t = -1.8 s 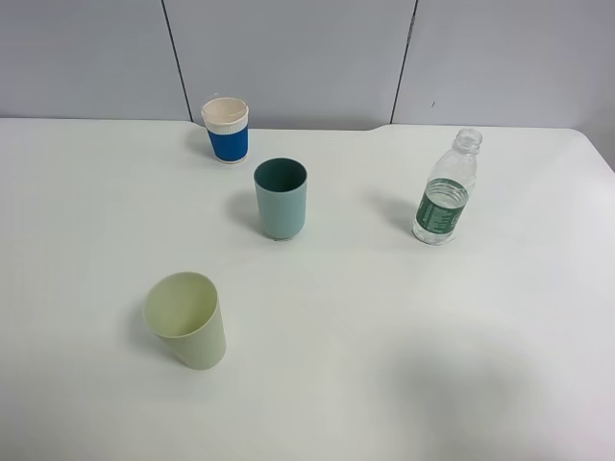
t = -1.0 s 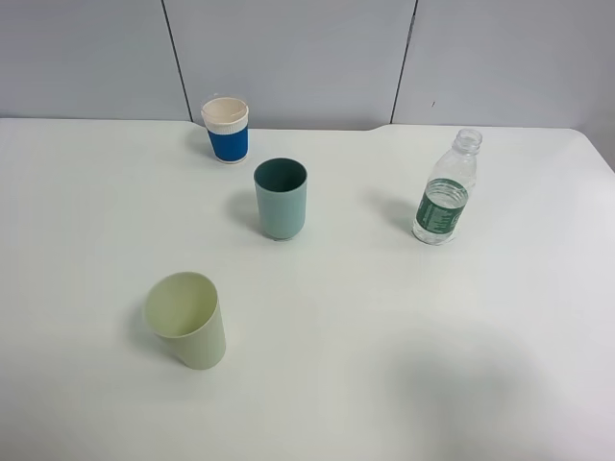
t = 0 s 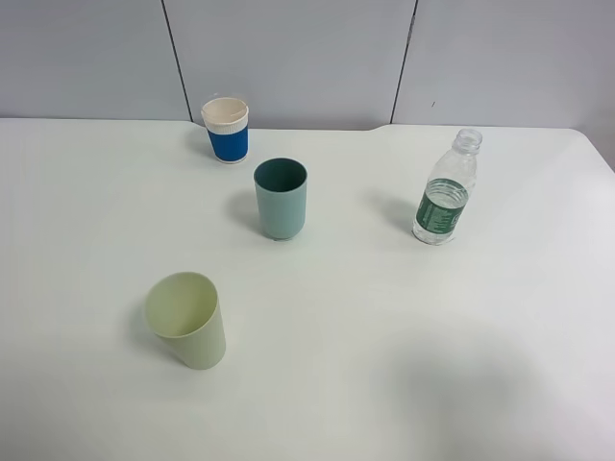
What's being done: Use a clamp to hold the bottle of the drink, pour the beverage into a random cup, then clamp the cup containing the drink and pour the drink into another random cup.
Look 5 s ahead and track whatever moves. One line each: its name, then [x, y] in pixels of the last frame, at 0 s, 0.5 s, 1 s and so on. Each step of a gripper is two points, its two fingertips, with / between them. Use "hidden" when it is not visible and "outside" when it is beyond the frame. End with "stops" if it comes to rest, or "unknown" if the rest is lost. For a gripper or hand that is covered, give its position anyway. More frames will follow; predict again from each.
black robot gripper: outside outside outside outside outside [537, 214]/[538, 204] [525, 219]/[526, 208] [489, 237]/[490, 228] [458, 234]/[458, 226] [446, 232]/[447, 224] [433, 230]/[435, 223]

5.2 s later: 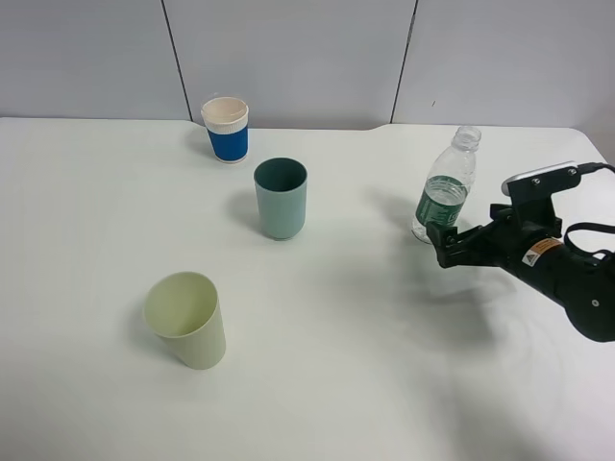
clear plastic bottle with green label: [447, 186] [447, 186] [447, 186] [447, 186] [447, 186] [450, 172] [453, 153] [441, 135] [401, 119] [362, 102] [338, 107]
black robot gripper: [427, 230]/[430, 224] [417, 227]/[436, 212] [409, 223]/[440, 202] [403, 218]/[443, 194] [401, 213]/[445, 192] [406, 197]/[447, 178] [413, 177]/[449, 162] [406, 160]/[438, 146] [372, 147]/[404, 132] [338, 133]/[369, 118] [324, 138]/[353, 118]

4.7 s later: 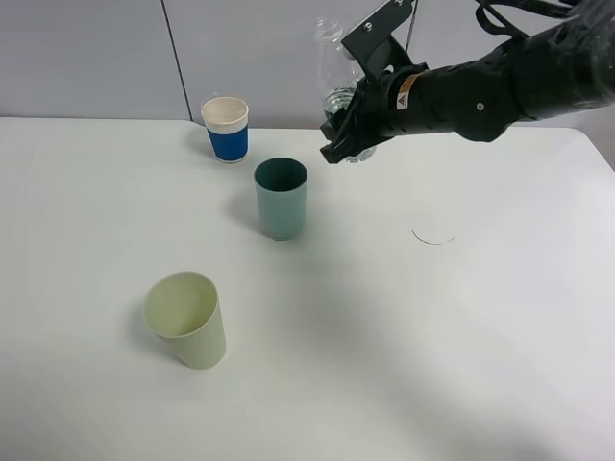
clear plastic bottle with green label: [344, 95] [333, 117] [324, 132] [318, 142] [326, 145] [335, 145] [341, 143] [350, 141] [359, 138] [362, 134] [363, 129]
black robot gripper: [323, 128]/[354, 111] [324, 146]/[352, 123] [321, 157]/[347, 130] [317, 163]/[339, 133] [328, 166]/[346, 133] [338, 166]/[353, 132] [347, 164]/[356, 129] [359, 161]/[361, 125] [370, 157]/[367, 121] [373, 153]/[368, 116] [376, 148]/[368, 111]

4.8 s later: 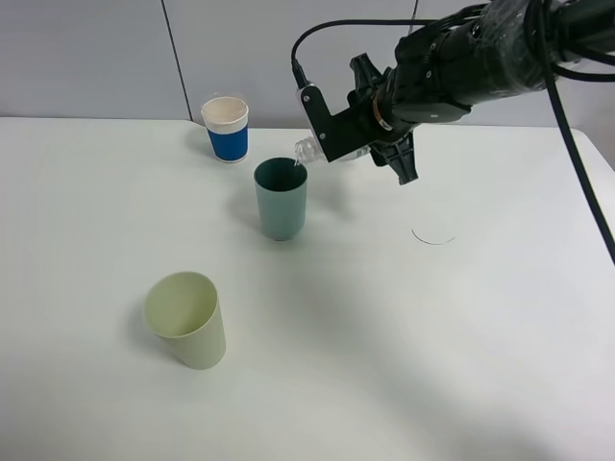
clear plastic bottle with green label: [363, 132] [362, 124] [361, 116] [359, 113] [358, 111] [356, 110] [354, 109] [353, 109] [353, 108] [348, 107] [331, 83]
black robot gripper: [376, 151]/[369, 113] [376, 143]/[367, 106] [377, 135]/[365, 99] [375, 131]/[360, 96] [376, 127]/[358, 94] [376, 124]/[355, 91] [376, 120]/[352, 89] [375, 120]/[351, 89] [375, 118]/[351, 87] [371, 116]/[346, 86] [354, 94]/[329, 62]

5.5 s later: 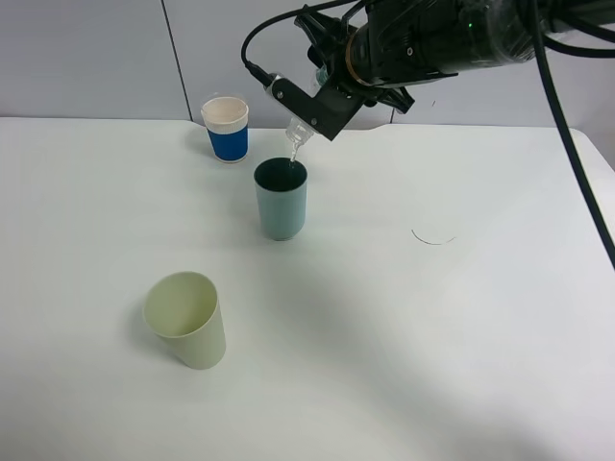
clear plastic bottle with green label: [337, 77] [334, 84] [334, 83] [349, 84] [383, 127] [438, 131] [446, 146] [453, 162] [459, 176] [451, 196] [450, 193]
black robot gripper: [363, 83]/[330, 58] [342, 105]/[344, 71] [323, 110]/[354, 83] [322, 106]/[365, 97] [360, 164]/[395, 146] [404, 161]/[439, 146] [413, 171]/[447, 158] [422, 182]/[454, 170] [428, 193]/[460, 182] [422, 212]/[454, 201] [420, 209]/[453, 198]

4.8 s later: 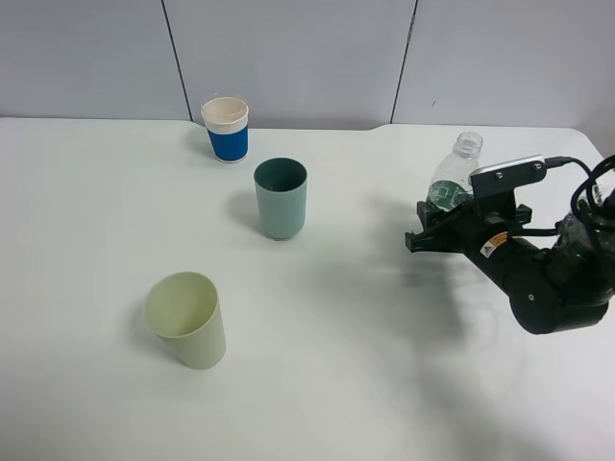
black robot gripper: [419, 208]/[452, 198] [421, 210]/[454, 199] [424, 212]/[457, 199] [430, 190]/[462, 180] [438, 151]/[467, 146] [443, 127]/[471, 125] outside outside outside outside outside

